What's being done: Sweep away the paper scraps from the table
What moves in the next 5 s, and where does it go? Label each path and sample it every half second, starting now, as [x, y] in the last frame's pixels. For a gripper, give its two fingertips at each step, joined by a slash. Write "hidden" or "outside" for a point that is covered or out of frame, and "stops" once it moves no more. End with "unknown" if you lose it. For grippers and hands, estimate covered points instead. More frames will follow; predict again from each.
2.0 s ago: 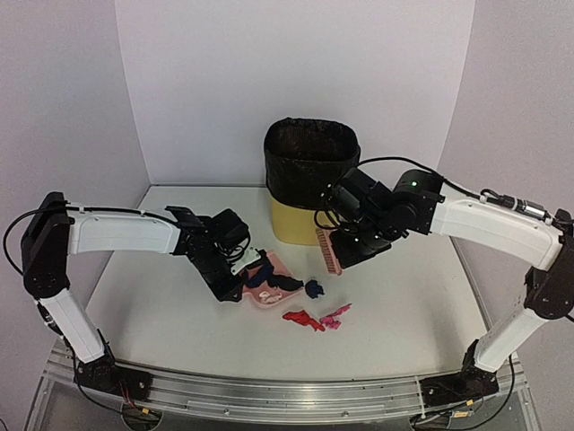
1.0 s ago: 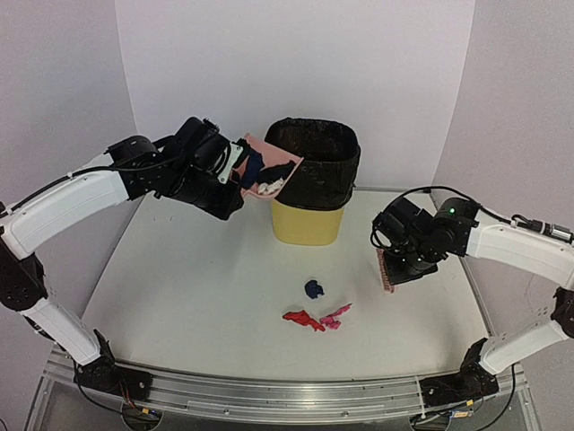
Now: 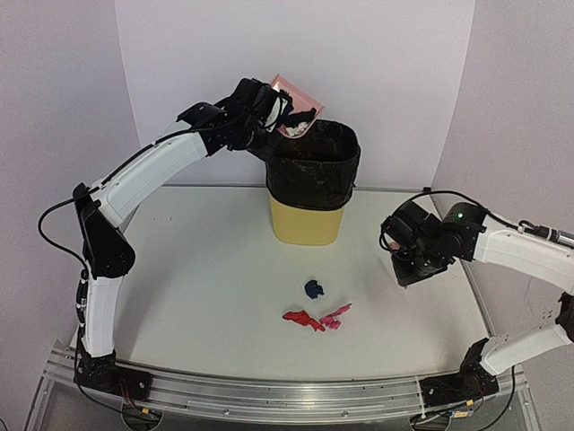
pink dustpan: [292, 109] [291, 90] [304, 93] [289, 56] [266, 220] [255, 335] [265, 340] [278, 338] [281, 336] [278, 335] [275, 333]
pink hand brush: [404, 264] [405, 266] [405, 266] [404, 266] [397, 271] [383, 274] [352, 287] [319, 299] [311, 300] [318, 281] [314, 277]
balled navy paper scrap: [314, 289] [314, 289] [314, 289] [314, 289] [314, 289] [314, 289] hidden hidden [284, 295] [283, 295] [283, 306]
red paper scrap: [303, 320] [303, 320] [303, 320] [303, 320] [303, 320] [303, 320] [294, 325] [285, 331] [280, 333] [276, 332] [269, 333]
pink paper scrap: [334, 317] [334, 317] [334, 317] [334, 317] [334, 317] [334, 317] [315, 329] [295, 341] [286, 346] [283, 345] [279, 343]
robot's left gripper: [260, 138]/[267, 142] [259, 114]/[263, 121] [269, 110]/[271, 116] [250, 93]/[258, 99] [232, 254]/[238, 258] [216, 347]/[222, 353] [227, 360]/[231, 366] [244, 347]/[249, 353] [245, 348]/[249, 354] [240, 351]/[245, 356] [238, 353]/[244, 357]
robot's right gripper: [408, 270]/[409, 269] [408, 272]/[409, 272] [408, 273]/[409, 272] [408, 272]/[409, 272] [402, 275]/[403, 275] [390, 280]/[391, 280] [363, 283]/[364, 283] [320, 299]/[321, 298] [313, 305]/[314, 304] [335, 282]/[336, 281] [315, 269]/[316, 268]

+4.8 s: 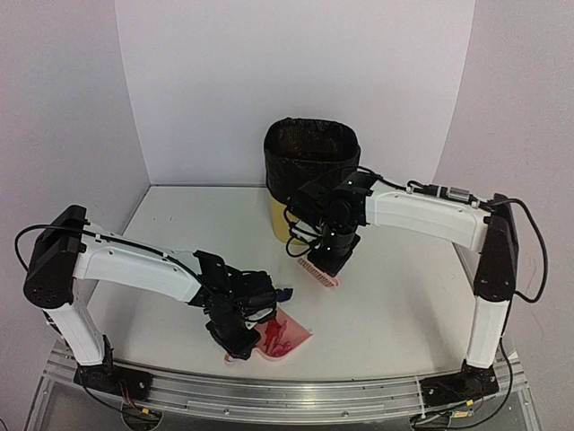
pink dustpan: [275, 334] [274, 332] [272, 323] [276, 302] [269, 263] [250, 198] [245, 153] [251, 119] [269, 90] [301, 80] [299, 84]
pink hand brush: [322, 265] [304, 291] [305, 284] [331, 244] [379, 234] [402, 240] [405, 243] [405, 246] [400, 249] [401, 254] [402, 260]
balled navy paper scrap: [283, 295] [283, 318] [282, 317] [285, 294] [279, 259] [260, 194] [253, 150] [259, 118] [278, 90] [314, 87] hidden
red paper scrap: [272, 332] [266, 334] [264, 326] [266, 306] [260, 267] [242, 200] [237, 156] [242, 125] [266, 100] [287, 89] [300, 144]
pink paper scrap: [280, 344] [277, 341] [276, 333] [280, 313] [275, 275] [256, 208] [249, 163] [255, 130] [276, 103] [307, 100] hidden
robot's left gripper: [239, 352]/[245, 357] [238, 351]/[244, 356] [241, 346]/[246, 350] [241, 331]/[247, 336] [245, 294]/[252, 298] [222, 229]/[229, 232] [218, 165]/[225, 167] [224, 148]/[231, 150] [247, 119]/[254, 121] [273, 111]/[278, 116] [264, 102]/[267, 108]
robot's right gripper: [328, 266]/[329, 266] [307, 287]/[307, 285] [311, 289]/[312, 288] [331, 248]/[332, 247] [385, 246]/[386, 245] [414, 252]/[415, 251] [415, 254]/[416, 254] [414, 255]/[415, 254] [410, 259]/[411, 259] [410, 267]/[411, 266] [410, 271]/[411, 270]

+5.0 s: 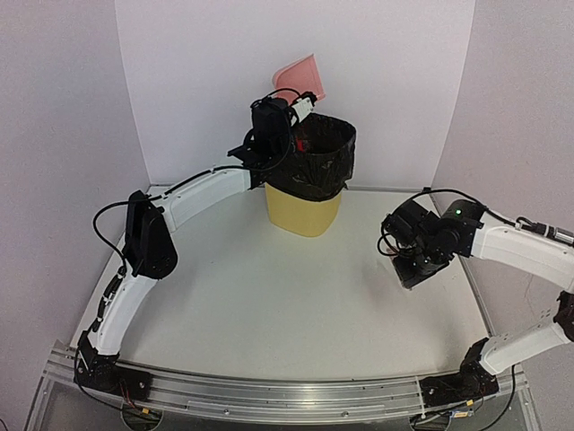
pink dustpan: [299, 84] [276, 65] [222, 146] [188, 260] [193, 282] stops
pink hand brush: [402, 260] [404, 258] [403, 256] [382, 268] [351, 267] [331, 262] [279, 254] [242, 255] [233, 247] [230, 244] [222, 245]
robot's left gripper: [264, 103]/[267, 108] [264, 108]/[269, 114] [189, 175]/[198, 176] [170, 306]/[177, 306] [183, 311]/[190, 310] [177, 301]/[208, 300] [145, 280]/[181, 266] [195, 259]/[215, 232] [203, 253]/[215, 234] [211, 247]/[214, 241] [203, 236]/[204, 234]
robot's right gripper: [410, 271]/[411, 271] [411, 271]/[412, 271] [415, 262]/[416, 261] [395, 277]/[396, 276] [359, 269]/[360, 268] [346, 266]/[347, 265] [280, 258]/[281, 257] [254, 263]/[254, 262] [248, 255]/[249, 253] [244, 258]/[244, 257] [252, 305]/[262, 269]

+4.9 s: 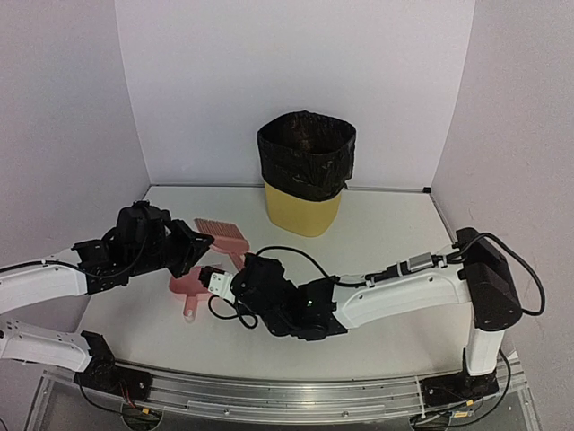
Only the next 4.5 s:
pink hand brush: [225, 242] [212, 250] [200, 258] [196, 268] [198, 276] [198, 276] [193, 277] [190, 280] stops
robot's left gripper: [209, 241]/[210, 239] [196, 213]/[197, 211] [181, 240]/[182, 239] [179, 262]/[180, 261] [182, 270]/[182, 269] [183, 268]/[183, 267] [176, 269]/[177, 267] [171, 278]/[176, 271] [150, 273]/[170, 248] [101, 243]/[127, 218]
robot's right gripper: [243, 282]/[251, 256] [283, 331]/[295, 287] [315, 329]/[329, 289] [323, 325]/[337, 286] [325, 329]/[338, 291] [325, 331]/[338, 293] [325, 331]/[338, 294] [324, 330]/[337, 293] [324, 326]/[340, 288] [372, 265]/[407, 256]

